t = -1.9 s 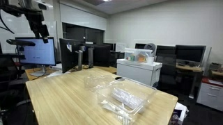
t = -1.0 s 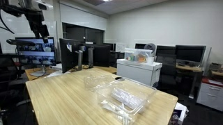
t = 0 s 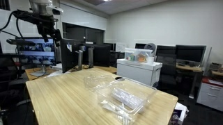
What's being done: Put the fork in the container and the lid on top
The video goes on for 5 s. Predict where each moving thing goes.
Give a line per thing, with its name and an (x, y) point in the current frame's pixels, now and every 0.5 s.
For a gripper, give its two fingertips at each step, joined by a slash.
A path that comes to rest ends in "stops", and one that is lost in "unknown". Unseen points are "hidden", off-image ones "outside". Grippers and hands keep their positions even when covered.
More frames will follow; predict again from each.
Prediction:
clear plastic fork: (92, 79) (92, 79) (92, 79) (92, 79) (92, 79) (92, 79) (92, 79) (93, 79) (93, 79) (92, 77) (92, 70)
gripper: (57, 47)/(47, 43) (70, 55)/(57, 52) (82, 64)/(69, 64) (89, 66)/(77, 68) (90, 70)/(78, 72) (92, 74)/(82, 78) (95, 75)/(86, 79) (97, 77)/(90, 79) (93, 79)/(91, 79) (92, 80)/(91, 80) (92, 71)/(91, 71)

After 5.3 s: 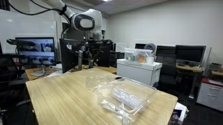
clear plastic fork: (93, 63) (105, 70) (117, 76) (125, 87) (127, 94) (125, 97) stops
gripper: (95, 64)/(94, 64) (107, 68)/(105, 68) (121, 77)/(119, 78) (131, 88)/(129, 88) (132, 89)/(128, 91) (127, 73)/(117, 74) (109, 72)/(100, 73) (105, 82)/(95, 84) (106, 82)/(95, 84) (111, 85)/(100, 86) (108, 86)/(104, 86)

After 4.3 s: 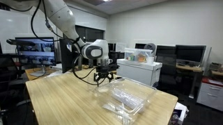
clear plastic lid: (102, 83) (102, 84) (103, 84) (102, 80) (104, 72) (107, 62) (110, 60) (114, 65) (117, 71) (121, 79) (123, 86)
gripper: (109, 84)/(98, 86) (109, 86)/(103, 86) (104, 86)/(99, 86) (102, 83)/(97, 83) (103, 73)/(99, 73) (106, 63)/(101, 63) (112, 61)/(107, 62) (118, 65)/(113, 67) (126, 71)/(121, 73) (133, 81)/(129, 82) (135, 87)/(131, 89)

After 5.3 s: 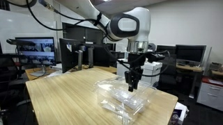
clear plastic lid: (122, 89) (122, 91) (125, 93) (125, 94) (125, 94) (125, 94) (125, 94) (125, 94) (125, 94) stops
gripper: (135, 89)/(131, 91) (136, 92)/(132, 94) (137, 95)/(132, 97) (137, 96)/(133, 98) (138, 97)/(133, 99) (141, 94)/(129, 98) (138, 99)/(130, 101) (137, 99)/(131, 101) (136, 98)/(131, 100) (136, 97)/(132, 99) (136, 96)/(131, 98)

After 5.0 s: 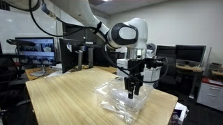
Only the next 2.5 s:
gripper: (136, 96)/(131, 98) (137, 91)/(128, 95) (135, 79)/(124, 81) (121, 61)/(108, 62) (105, 59)/(93, 59) (97, 60)/(88, 59)

